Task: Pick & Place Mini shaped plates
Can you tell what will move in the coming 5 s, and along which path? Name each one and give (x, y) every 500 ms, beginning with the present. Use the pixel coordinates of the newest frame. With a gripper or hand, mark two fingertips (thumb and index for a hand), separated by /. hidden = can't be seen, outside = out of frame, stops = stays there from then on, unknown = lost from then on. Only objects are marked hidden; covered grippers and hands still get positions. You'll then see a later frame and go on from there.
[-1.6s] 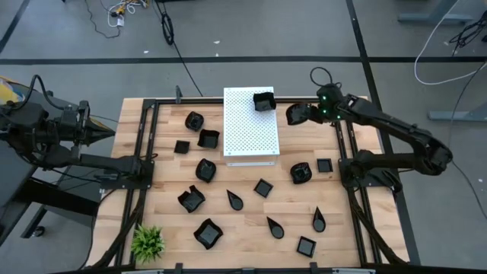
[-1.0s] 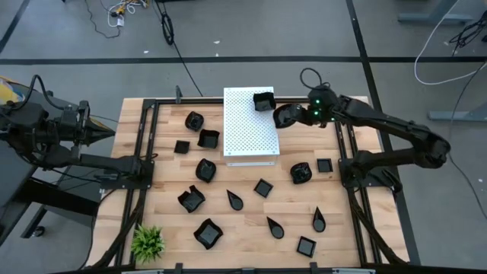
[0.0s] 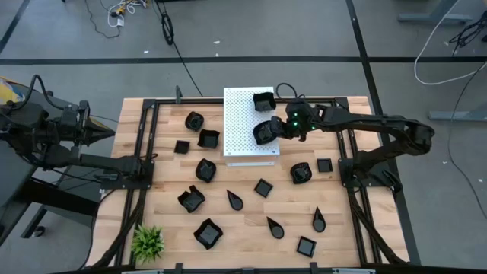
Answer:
robot's right gripper: (271, 134)/(271, 134) (271, 134)/(272, 135) (270, 133)/(273, 135) (274, 131)/(278, 132) (284, 129)/(288, 130) (288, 138)/(292, 137) (302, 151)/(305, 150) (312, 164)/(315, 163) (310, 168)/(313, 167) (305, 168)/(309, 167) (304, 169)/(307, 168)

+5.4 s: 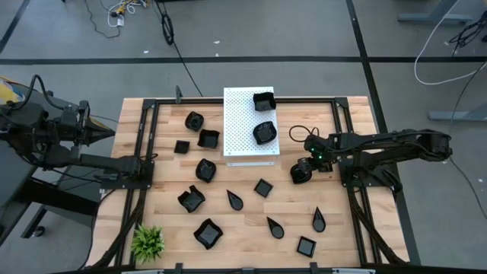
black rounded mini bowl: (301, 173) (301, 174) (296, 173) (296, 169) (290, 162) (280, 154) (270, 142) (266, 135) stops
robot's right gripper: (305, 169)/(307, 169) (305, 170)/(305, 170) (302, 168)/(302, 168) (302, 164)/(302, 164) (297, 156)/(297, 156) (285, 147)/(285, 147) (275, 135)/(275, 135) (272, 129)/(272, 129) (271, 128)/(271, 128) (270, 127)/(272, 127) (273, 124)/(277, 124)

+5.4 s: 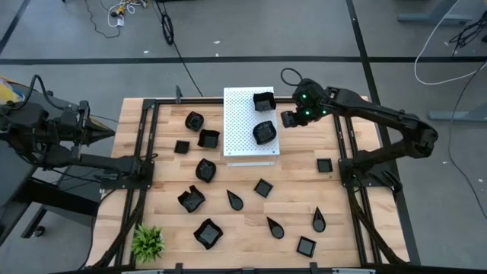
robot's right gripper: (283, 123)/(287, 123) (297, 135)/(301, 134) (309, 141)/(313, 138) (317, 142)/(318, 138) (324, 144)/(323, 140) (329, 154)/(328, 149) (324, 155)/(323, 151) (324, 158)/(323, 154) (323, 160)/(322, 156) stops

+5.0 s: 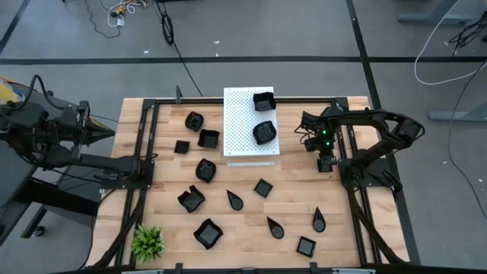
black square mini plate: (325, 165) (325, 166) (326, 165) (320, 157) (314, 146) (307, 127) (290, 112) (260, 100) (245, 92) (234, 88) (231, 93)
robot's right gripper: (323, 163)/(322, 159) (322, 161)/(322, 161) (324, 161)/(324, 161) (318, 151)/(318, 151) (315, 141)/(315, 141) (311, 121)/(311, 121) (295, 107)/(295, 107) (267, 98)/(267, 98) (251, 92)/(251, 92) (239, 83)/(239, 83) (237, 92)/(237, 92)

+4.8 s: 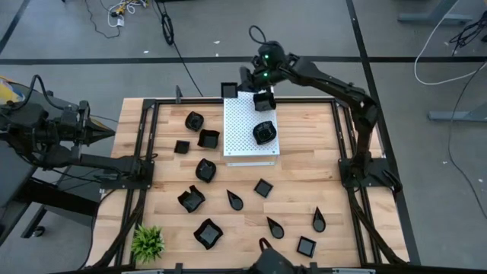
black square mini plate: (229, 90) (233, 97) (235, 98) (237, 98) (239, 97) (239, 101) stops
operator's hand: outside (300, 272)/(312, 263) (297, 272)/(308, 261) (294, 272)/(304, 258) (291, 272)/(300, 256) (291, 272)/(300, 258) (291, 272)/(300, 257) (293, 272)/(301, 257) outside outside outside
robot's right gripper: (236, 89)/(236, 89) (239, 95)/(239, 96) (244, 95)/(244, 95) (244, 96)/(244, 96) (245, 96)/(245, 96) (245, 98)/(245, 98) (244, 99)/(244, 99) (243, 98)/(244, 99) (243, 92)/(245, 93) stops

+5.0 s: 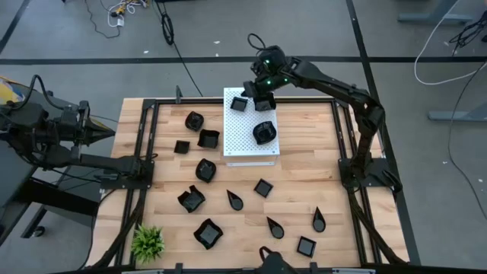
robot's right gripper: (241, 94)/(243, 94) (240, 102)/(241, 100) (242, 115)/(242, 113) (252, 140)/(252, 138) (272, 158)/(272, 156) (294, 168)/(292, 166) (305, 180)/(303, 178) (319, 197)/(315, 194) (323, 204)/(315, 201) (326, 210)/(322, 203) (323, 211)/(324, 204)

